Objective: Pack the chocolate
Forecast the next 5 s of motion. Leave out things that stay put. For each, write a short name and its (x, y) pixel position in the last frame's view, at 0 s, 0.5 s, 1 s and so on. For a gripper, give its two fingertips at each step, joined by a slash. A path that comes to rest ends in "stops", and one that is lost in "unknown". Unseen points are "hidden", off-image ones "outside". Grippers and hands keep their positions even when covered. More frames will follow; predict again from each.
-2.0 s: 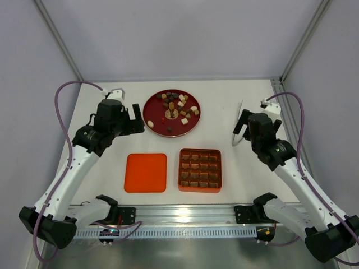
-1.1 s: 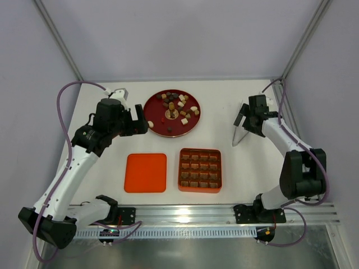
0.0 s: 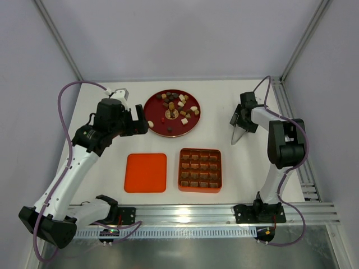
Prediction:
metal tongs: (241, 123) (240, 123) (238, 112) (232, 115) (211, 118) (193, 124) (192, 128) (190, 130) (190, 129) (190, 129) (192, 126)
robot's right gripper: (235, 126)/(248, 131) (237, 126)/(245, 129) (231, 115)/(240, 117) (228, 117)/(236, 118) (209, 121)/(216, 121) (191, 127)/(198, 125) (189, 131)/(197, 129) (188, 133)/(195, 131) (189, 132)/(194, 131) (188, 130)/(193, 129) (188, 128)/(193, 127)

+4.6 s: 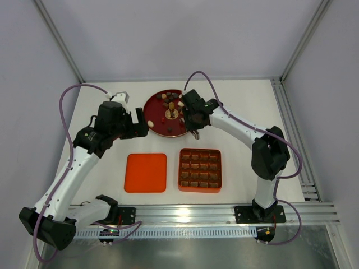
metal tongs: (190, 128) (192, 125) (200, 132) (203, 148) (201, 161) (201, 162) (200, 163) (192, 147) (180, 126) (175, 122) (173, 124)
white square chocolate: (184, 120) (185, 116) (189, 121) (190, 137) (187, 150) (187, 152) (186, 155) stops
robot's right gripper: (188, 130)/(193, 129) (189, 126)/(194, 125) (199, 133)/(204, 132) (203, 157)/(208, 156) (199, 163)/(204, 162) (199, 166)/(204, 165) (197, 166)/(205, 165) (191, 151)/(199, 150) (178, 127)/(185, 126) (171, 124)/(178, 123) (170, 127)/(176, 126)

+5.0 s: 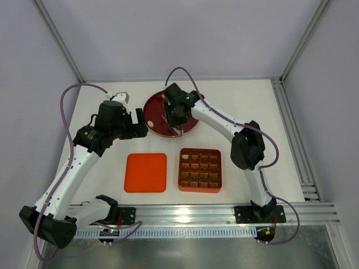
metal tongs: (173, 124) (171, 125) (168, 126) (169, 128) (170, 126) (170, 126) (171, 125) (175, 123) (185, 127) (201, 140) (211, 158)
red chocolate: (163, 120) hidden hidden hidden (163, 120) (163, 120) (164, 119) (165, 117) (172, 117) (187, 129) (196, 148)
robot's right gripper: (170, 127)/(176, 125) (167, 130)/(174, 128) (166, 129)/(172, 127) (167, 131)/(173, 129) (167, 130)/(174, 128) (168, 130)/(173, 128) (168, 128)/(173, 127) (171, 125)/(175, 123) (183, 129)/(188, 128) (200, 144)/(205, 142) (209, 161)/(214, 161)

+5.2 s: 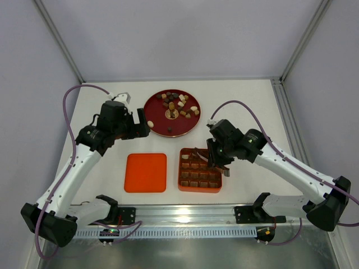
metal tongs: (211, 163) (211, 163) (210, 158) (205, 136) (197, 115) (193, 113) (192, 118) (191, 116) (191, 115) (192, 117) (192, 118)
robot's right gripper: (209, 165)/(214, 164) (208, 166)/(214, 164) (208, 165)/(215, 164) (204, 135)/(211, 134) (193, 119)/(200, 118) (192, 117)/(199, 116) (191, 122)/(198, 120) stops

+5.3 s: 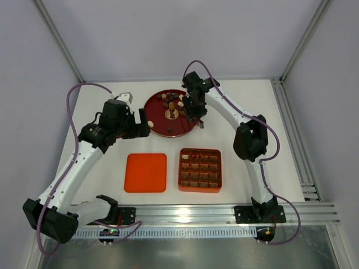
metal tongs: (192, 118) (192, 118) (192, 118) (192, 118) (192, 118) (191, 118) (191, 117) (192, 114) (192, 113) (199, 118) (208, 132)
rectangular caramel chocolate: (183, 113) (183, 113) (183, 113) (183, 113) (183, 113) (183, 113) (182, 113) (182, 113) (182, 111) (187, 114) (194, 127)
robot's right gripper: (190, 121)/(196, 120) (190, 121)/(196, 120) (190, 121)/(196, 120) (190, 122)/(195, 120) (190, 122)/(196, 120) (190, 122)/(195, 120) (189, 119)/(194, 118) (189, 118)/(194, 117) (191, 117)/(195, 116) (197, 121)/(202, 120) (206, 136)/(210, 134)

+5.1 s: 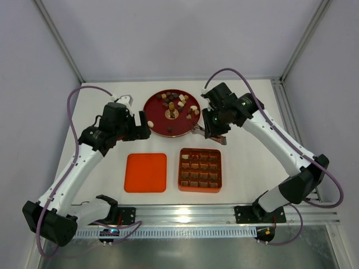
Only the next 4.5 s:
metal tongs: (209, 134) (219, 153) (221, 160) (219, 156) (208, 129) (193, 109) (194, 109) stops
rectangular caramel chocolate: (195, 128) (204, 145) (205, 155) (204, 157) stops
robot's right gripper: (207, 137)/(211, 136) (219, 157)/(224, 156) (220, 163)/(225, 162) (218, 162)/(225, 161) (205, 130)/(213, 128) (191, 114)/(198, 113) (193, 114)/(200, 113) (192, 117)/(199, 116) (192, 117)/(197, 117) (192, 114)/(196, 114)

